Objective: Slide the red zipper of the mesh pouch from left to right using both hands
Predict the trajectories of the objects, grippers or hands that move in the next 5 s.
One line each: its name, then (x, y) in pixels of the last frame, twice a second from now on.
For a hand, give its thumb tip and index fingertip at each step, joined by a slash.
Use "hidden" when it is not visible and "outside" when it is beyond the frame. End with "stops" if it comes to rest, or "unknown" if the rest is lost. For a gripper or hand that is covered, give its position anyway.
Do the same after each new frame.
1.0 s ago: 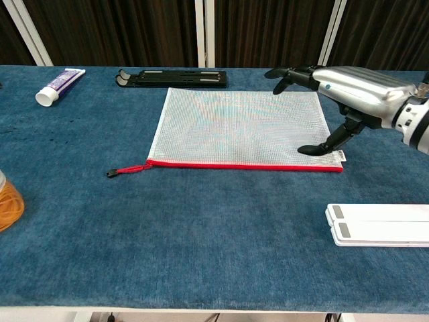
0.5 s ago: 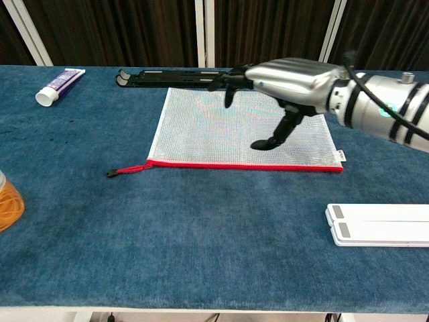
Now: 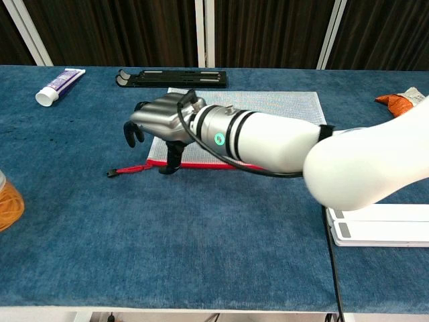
white mesh pouch with red zipper: (243, 130) (243, 130) (243, 130) (244, 128) (247, 125) (248, 124) (247, 124) (246, 124) (239, 123) (214, 120) (198, 120)
left robot hand: outside outside outside outside outside (96, 134)/(113, 82) (143, 127)/(149, 91) (161, 128)/(157, 95) (158, 121)/(146, 106) (132, 119)/(118, 109) (114, 110)/(99, 99)
right robot hand: (160, 170)/(132, 146) (128, 174)/(120, 165) (126, 168)/(123, 164) (124, 146)/(121, 141) (132, 107)/(128, 105) (127, 92)/(124, 88) (126, 90)/(123, 86) (127, 90)/(123, 87) (145, 95)/(141, 91) (192, 103)/(188, 98) (222, 109)/(217, 104)

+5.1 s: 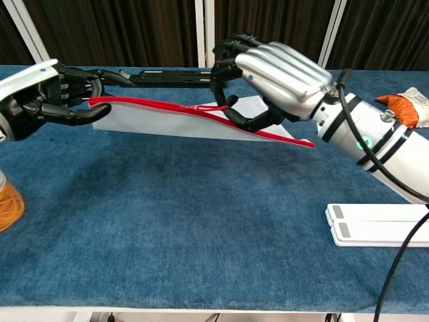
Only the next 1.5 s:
white mesh pouch with red zipper: (196, 120) (174, 114) (185, 120) (197, 136)
left robot hand: (111, 107)/(96, 97) (86, 101)/(70, 91) (89, 113)/(81, 99) outside
right robot hand: (227, 111)/(222, 105) (300, 119)/(296, 113) (345, 125)/(342, 119) outside

